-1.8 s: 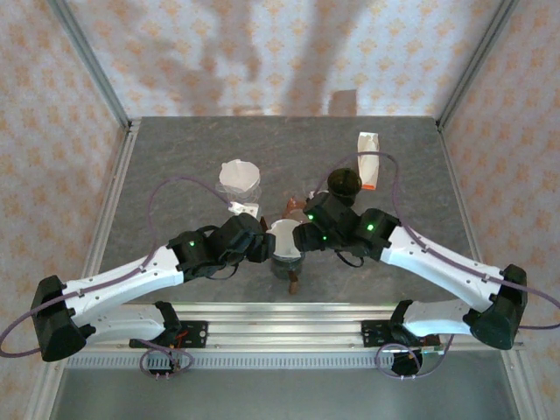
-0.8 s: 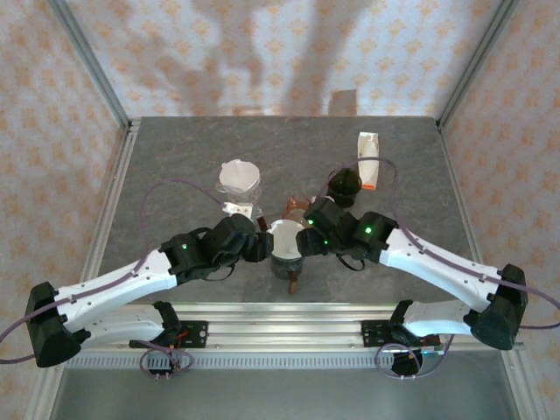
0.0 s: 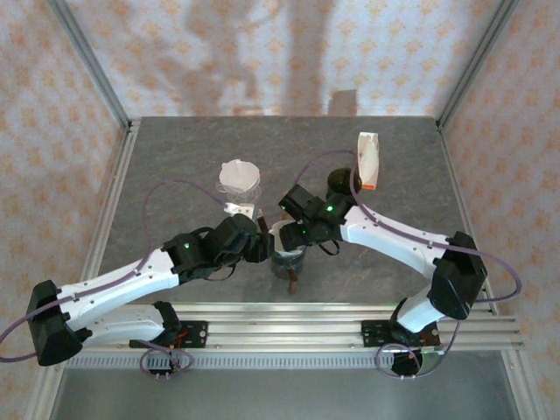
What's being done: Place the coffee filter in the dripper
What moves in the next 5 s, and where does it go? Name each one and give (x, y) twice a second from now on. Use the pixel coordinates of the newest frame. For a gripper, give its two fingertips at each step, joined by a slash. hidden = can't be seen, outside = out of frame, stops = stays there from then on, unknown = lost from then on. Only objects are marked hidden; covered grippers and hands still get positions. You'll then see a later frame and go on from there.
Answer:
robot's left gripper: (251, 238)/(270, 239) (251, 238)/(271, 239) (252, 238)/(271, 240) (252, 238)/(271, 240) (252, 238)/(271, 240) (251, 238)/(272, 240) (246, 234)/(270, 235) (224, 237)/(253, 236) (214, 253)/(240, 248) (211, 254)/(236, 248) (208, 253)/(233, 247)
robot's right gripper: (290, 240)/(315, 232) (291, 241)/(315, 232) (293, 242)/(318, 233) (294, 245)/(318, 235) (294, 243)/(318, 233) (306, 226)/(333, 219) (318, 229)/(346, 223) (326, 245)/(357, 242) (326, 271)/(342, 266) (311, 281)/(321, 277) (302, 276)/(311, 273)

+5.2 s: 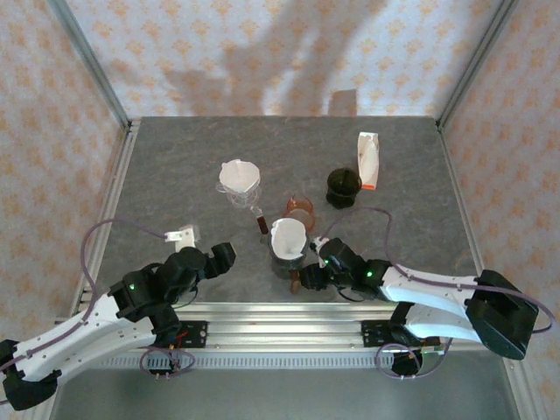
white paper coffee filter: (288, 238) (284, 234) (269, 223) (252, 216) (247, 214) stops
grey dripper and wooden-handled server: (288, 254) (284, 250) (269, 239) (253, 232) (248, 230) stops
amber glass server: (298, 215) (298, 215) (298, 215) (298, 215) (298, 215) (298, 215) (298, 215) (299, 215) (297, 219) (302, 247) (312, 261)
robot's left gripper: (205, 254)/(230, 247) (201, 255)/(227, 247) (198, 254)/(223, 246) (190, 254)/(215, 246) (188, 250)/(212, 241) (186, 247)/(213, 239) (189, 248)/(218, 240) stops
robot's right gripper: (301, 275)/(309, 273) (294, 272)/(302, 270) (279, 262)/(286, 259) (262, 255)/(269, 253) (256, 255)/(268, 252) (279, 253)/(298, 248) (313, 209)/(335, 212) (306, 205)/(321, 207) (312, 212)/(315, 212) (318, 234)/(320, 234) (322, 249)/(327, 248)

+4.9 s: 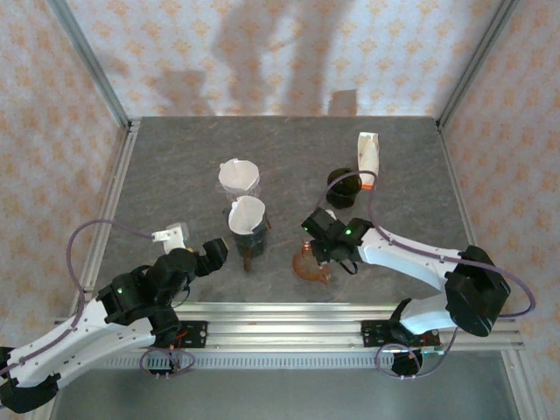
dark green dripper: (344, 187) (344, 187) (344, 187) (344, 187) (339, 188) (342, 193) (325, 210) (316, 241) stops
robot's right gripper: (324, 250)/(327, 249) (317, 248)/(331, 244) (340, 204)/(359, 209) (348, 182)/(363, 190) (352, 192)/(354, 193) (356, 195)/(357, 196) (339, 212)/(340, 212) (331, 239)/(332, 239) (331, 243)/(331, 243) (326, 242)/(334, 243) (325, 238)/(345, 241)

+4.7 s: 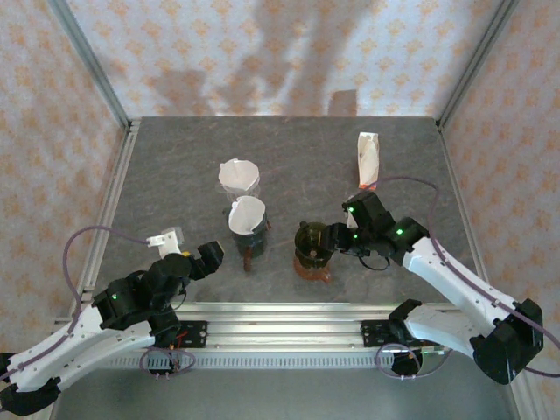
white paper coffee filter: (368, 163) (368, 163) (368, 163) (368, 163) (368, 163) (368, 163) (363, 169) (358, 176) (353, 183) (343, 203) (333, 224)
robot's right gripper: (323, 241)/(338, 244) (332, 223)/(354, 227) (363, 179)/(378, 185) (367, 157)/(377, 163) (361, 153)/(371, 159) (364, 157)/(367, 159) (367, 158)/(367, 158) (373, 166)/(373, 166) (354, 182)/(354, 182) (341, 223)/(341, 223) (336, 233)/(336, 233)

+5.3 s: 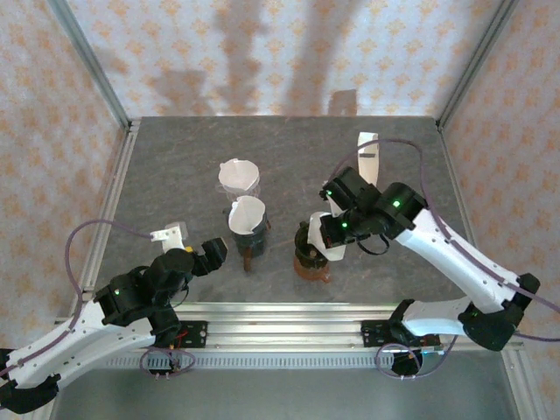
white paper coffee filter: (326, 236) (320, 239) (316, 240) stops
robot's left gripper: (192, 248)/(221, 240) (193, 248)/(222, 241) (197, 247)/(226, 241) (226, 235)/(249, 234) (274, 234)/(288, 239) (289, 235)/(302, 239) (293, 231)/(305, 234) (290, 230)/(305, 233) (290, 231)/(303, 233) (290, 233)/(301, 235) (288, 233)/(298, 235)
robot's right gripper: (326, 236)/(326, 236) (313, 237)/(313, 237) (303, 238)/(315, 236) (311, 232)/(328, 229) (333, 233)/(346, 231) (334, 234)/(344, 233) (334, 236)/(338, 235) (333, 237)/(333, 237) (332, 239)/(332, 239) (332, 239)/(332, 239) (327, 240)/(338, 238)

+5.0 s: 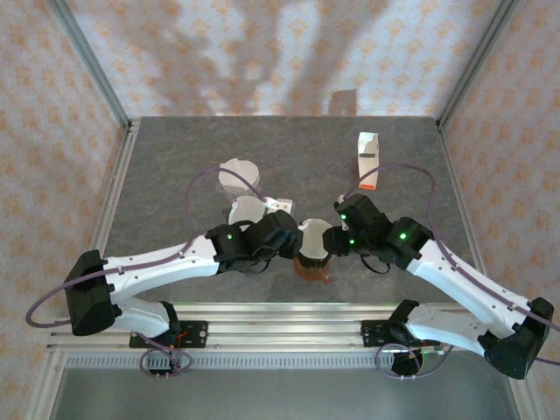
robot's right gripper: (328, 240)/(338, 238) (321, 239)/(342, 236) (329, 244)/(350, 241) (329, 243)/(350, 240) (329, 243)/(350, 241) (330, 244)/(351, 242) (330, 244)/(351, 242) (329, 244)/(351, 242) (322, 233)/(347, 231) (314, 234)/(343, 230) (314, 238)/(343, 233)

